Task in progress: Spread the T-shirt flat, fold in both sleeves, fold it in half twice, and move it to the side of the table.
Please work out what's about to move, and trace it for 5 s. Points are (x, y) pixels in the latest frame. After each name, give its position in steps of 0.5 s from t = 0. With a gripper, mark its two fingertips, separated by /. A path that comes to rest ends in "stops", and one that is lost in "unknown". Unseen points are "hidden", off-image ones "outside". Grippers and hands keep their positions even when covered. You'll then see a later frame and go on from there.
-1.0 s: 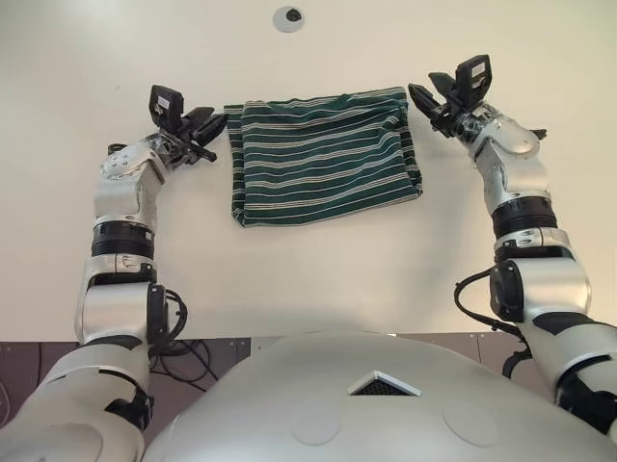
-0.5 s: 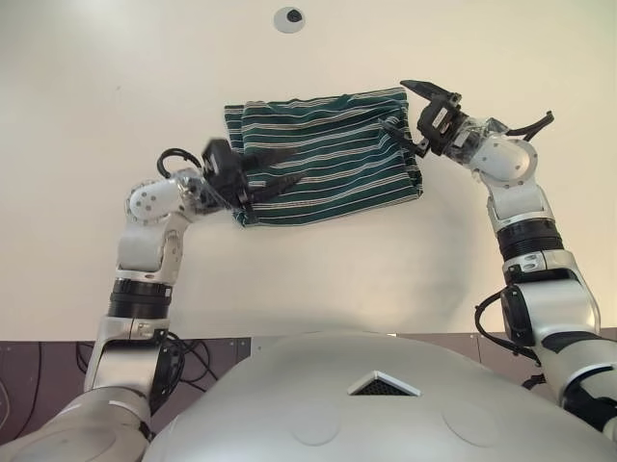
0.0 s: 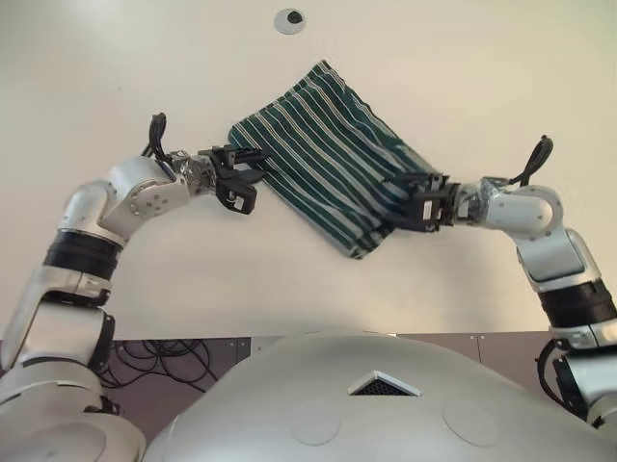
green striped T-shirt: (331, 159) (319, 158) (310, 158) (304, 167) (302, 169) (298, 169) (297, 169) (302, 179) (303, 182) (302, 182) (300, 187)
left gripper: (271, 153)/(267, 173) (249, 165)/(253, 188) (240, 188)/(248, 211) (234, 216)/(238, 237) (241, 208)/(241, 235) (257, 220)/(257, 242) (261, 224)/(260, 233) (262, 241)/(262, 248) (260, 244)/(261, 252) stops
right gripper: (383, 179)/(382, 218) (415, 155)/(404, 192) (412, 155)/(400, 192) (400, 188)/(393, 224) (389, 200)/(387, 234) (359, 214)/(359, 239) (351, 229)/(351, 237) (371, 227)/(372, 234) (385, 215)/(384, 238) (369, 229)/(372, 254) (351, 231)/(360, 255)

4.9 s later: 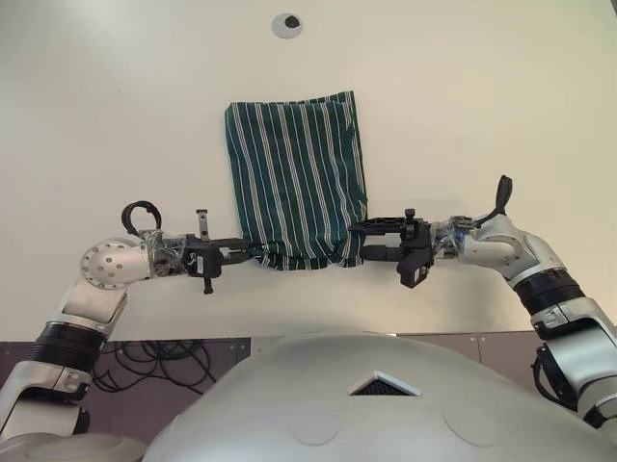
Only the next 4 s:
green striped T-shirt: (299, 182) (305, 206) (311, 231) (312, 233) (308, 208) (297, 202) (384, 171) (472, 141) (524, 122)
left gripper: (261, 245)/(262, 252) (262, 265)/(263, 272) (263, 284)/(263, 292) (258, 257)/(258, 265) (248, 199)/(250, 206) (224, 154)/(237, 158) (203, 113)/(222, 116) (182, 72)/(208, 73) (170, 47)/(199, 48)
right gripper: (348, 227)/(358, 252) (365, 248)/(372, 267) (381, 269)/(386, 281) (378, 240)/(378, 248) (362, 178)/(360, 186) (420, 82)/(396, 97) (395, 87)/(367, 103) (370, 91)/(337, 108) (355, 94)/(319, 112)

